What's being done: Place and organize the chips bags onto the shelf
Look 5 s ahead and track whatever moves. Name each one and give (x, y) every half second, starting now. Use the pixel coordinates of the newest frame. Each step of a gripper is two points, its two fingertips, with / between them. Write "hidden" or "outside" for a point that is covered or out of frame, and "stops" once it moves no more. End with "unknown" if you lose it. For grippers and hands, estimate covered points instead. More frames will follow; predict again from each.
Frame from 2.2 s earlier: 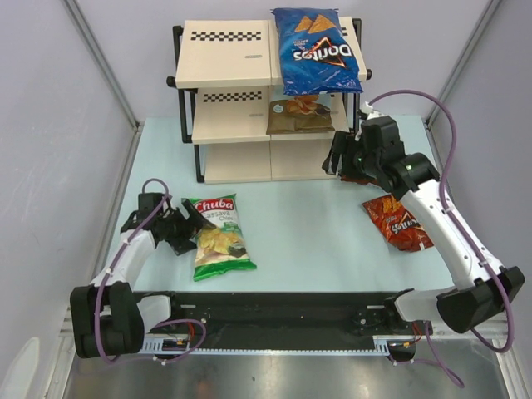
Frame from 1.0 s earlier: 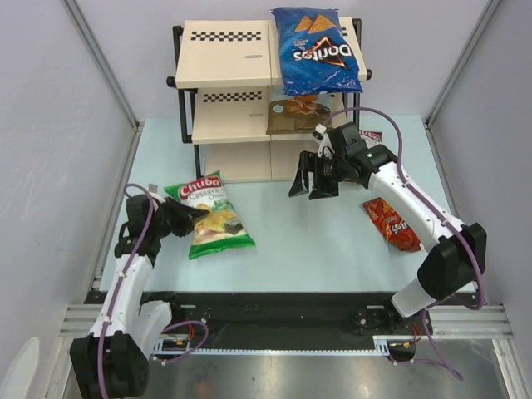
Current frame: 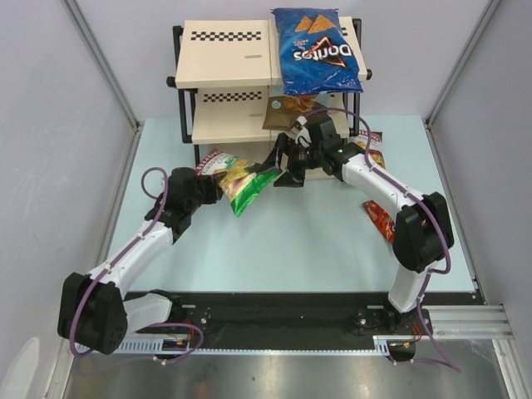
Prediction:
green Chuba cassava chips bag: (238, 178) (240, 181) (240, 184) (250, 186) (287, 183) (305, 164) (310, 155) (309, 151) (304, 150) stops
robot's left gripper: (225, 179)/(225, 174) (231, 183)/(229, 177) (232, 188)/(230, 182) (215, 201)/(212, 181) (195, 202)/(195, 182) (198, 190)/(198, 169) (199, 187)/(199, 167) (199, 189)/(198, 169) (203, 195)/(203, 176) (207, 194)/(207, 174) (208, 193)/(207, 173)
robot's right gripper: (258, 173)/(274, 184) (252, 175)/(268, 186) (258, 182)/(260, 183) (277, 182)/(277, 182) (310, 182)/(310, 182) (324, 163)/(324, 163) (323, 166)/(323, 166) (320, 166)/(320, 166) (312, 161)/(312, 165) (313, 159)/(316, 175) (340, 153)/(346, 170)

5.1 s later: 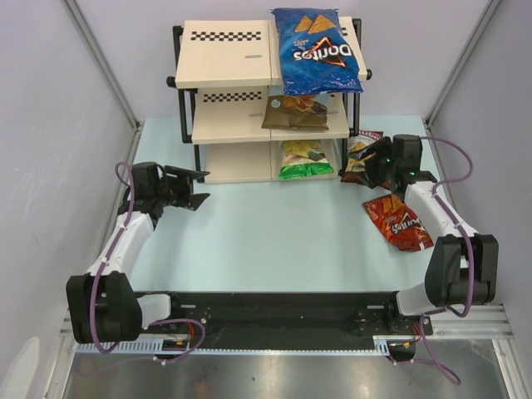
brown Chuba cassava chips bag: (367, 160) (367, 160) (366, 158) (369, 156) (386, 164) (393, 175) (343, 190) (301, 221) (297, 233) (303, 246) (307, 249)
robot's left gripper: (208, 193)/(207, 173) (208, 196)/(207, 177) (207, 196)/(207, 177) (207, 197)/(207, 178) (179, 199)/(191, 183) (190, 167)/(204, 152) (224, 210)/(238, 195) (243, 244)/(254, 227) (259, 247)/(269, 227) (276, 245)/(286, 224) (288, 252)/(299, 232)
robot's right gripper: (350, 156)/(357, 173) (399, 162)/(407, 180) (376, 170)/(384, 186) (379, 176)/(379, 176) (400, 165)/(400, 165) (408, 168)/(408, 168) (357, 189)/(357, 189) (314, 216)/(314, 216) (314, 250)/(317, 251) (305, 251)/(324, 256) (305, 253)/(324, 258)

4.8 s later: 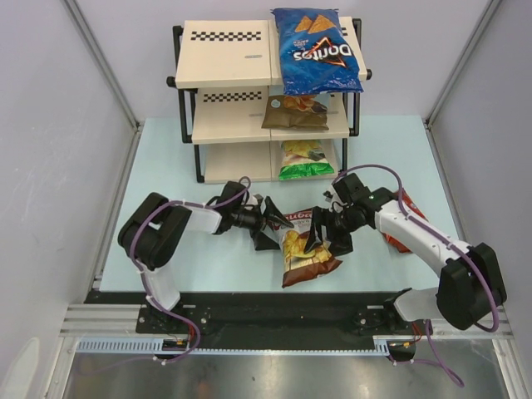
brown Chuba cassava chips bag: (306, 247) (308, 252) (298, 251) (271, 229) (281, 249) (286, 256) (301, 248) (321, 229) (321, 215) (307, 208) (288, 209)
robot's left gripper: (283, 247)/(294, 226) (292, 256)/(304, 238) (289, 243)/(291, 239) (261, 222)/(264, 218) (276, 238)/(280, 235) (281, 248)/(285, 244) (271, 243)/(284, 231) (266, 230)/(279, 212) (278, 236)/(289, 215) (285, 221)/(296, 200) (289, 206)/(290, 204)
robot's right gripper: (305, 252)/(324, 257) (306, 256)/(325, 261) (320, 245)/(339, 254) (325, 234)/(342, 245) (300, 230)/(316, 238) (293, 243)/(302, 246) (310, 237)/(310, 237) (345, 219)/(345, 219) (338, 208)/(338, 208) (327, 200)/(327, 200) (322, 200)/(322, 200)

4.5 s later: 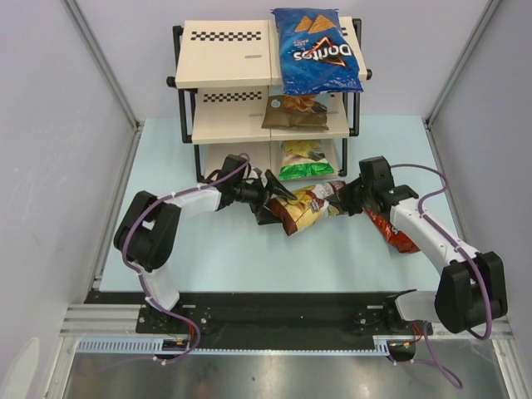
brown Chuba cassava chips bag: (306, 207) (287, 209) (267, 211) (242, 202) (228, 187) (233, 159) (229, 160) (242, 146) (241, 149) stops
robot's left gripper: (285, 220)/(297, 199) (289, 205)/(289, 204) (257, 212)/(257, 212) (217, 201)/(217, 201) (207, 182)/(207, 182) (210, 159)/(210, 159) (208, 162)/(208, 162) (233, 144)/(233, 144) (232, 156)/(232, 156) (237, 156)/(237, 156) (227, 189)/(232, 165)
robot's right gripper: (326, 200)/(326, 200) (321, 199)/(321, 199) (343, 182)/(347, 198) (343, 184)/(346, 198) (352, 173)/(354, 186) (356, 173)/(357, 187) (354, 172)/(355, 185) (359, 158)/(358, 172) (366, 166)/(366, 181) (366, 168)/(366, 184) (367, 170)/(368, 187)

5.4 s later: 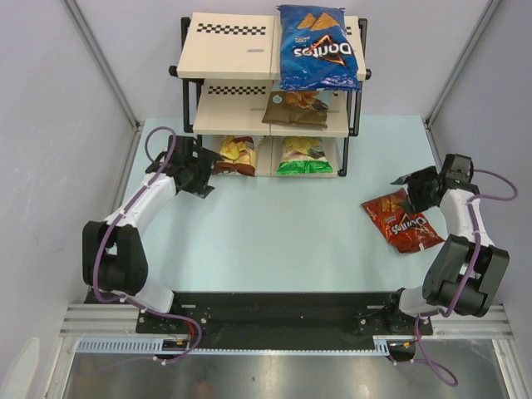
red Doritos bag: (402, 222) (401, 222) (399, 221) (375, 211) (369, 209) (369, 209) (360, 204) (349, 204) (335, 216) (318, 223) (311, 221)
robot's left gripper: (212, 186)/(221, 161) (216, 182)/(230, 161) (216, 184)/(230, 164) (218, 183)/(230, 163) (218, 184)/(231, 164) (217, 190)/(230, 171) (215, 192)/(229, 173) (229, 198)/(244, 180) (271, 232)/(283, 212) (286, 241)/(298, 222) (291, 235)/(303, 216)
robot's right gripper: (393, 184)/(399, 203) (423, 204)/(435, 226) (410, 213)/(424, 232) (381, 205)/(393, 223) (393, 197)/(403, 217) (389, 200)/(400, 218) (372, 195)/(381, 210) (368, 205)/(368, 205) (354, 222)/(354, 222) (334, 231)/(334, 231) (321, 234)/(321, 234)

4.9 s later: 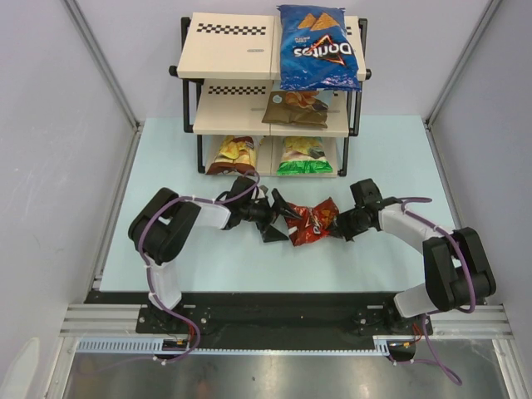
red Doritos bag: (312, 221) (307, 222) (305, 222) (307, 221) (301, 218) (291, 203) (258, 161) (236, 116) (223, 72) (217, 37) (225, 45)
robot's left gripper: (289, 237)/(302, 218) (294, 230)/(304, 211) (298, 230)/(309, 211) (300, 226)/(301, 224) (296, 220)/(296, 220) (285, 198)/(285, 198) (263, 149)/(263, 149) (227, 117)/(227, 117) (211, 58)/(211, 58) (209, 5)/(209, 5) (233, 57)/(233, 57)
robot's right gripper: (325, 233)/(325, 233) (318, 234)/(318, 234) (313, 233)/(313, 233) (317, 226)/(317, 226) (344, 206)/(344, 223) (360, 206)/(359, 223) (358, 200)/(357, 216) (358, 189)/(355, 204) (360, 186)/(357, 201) (360, 178)/(356, 193) (357, 178)/(353, 193)

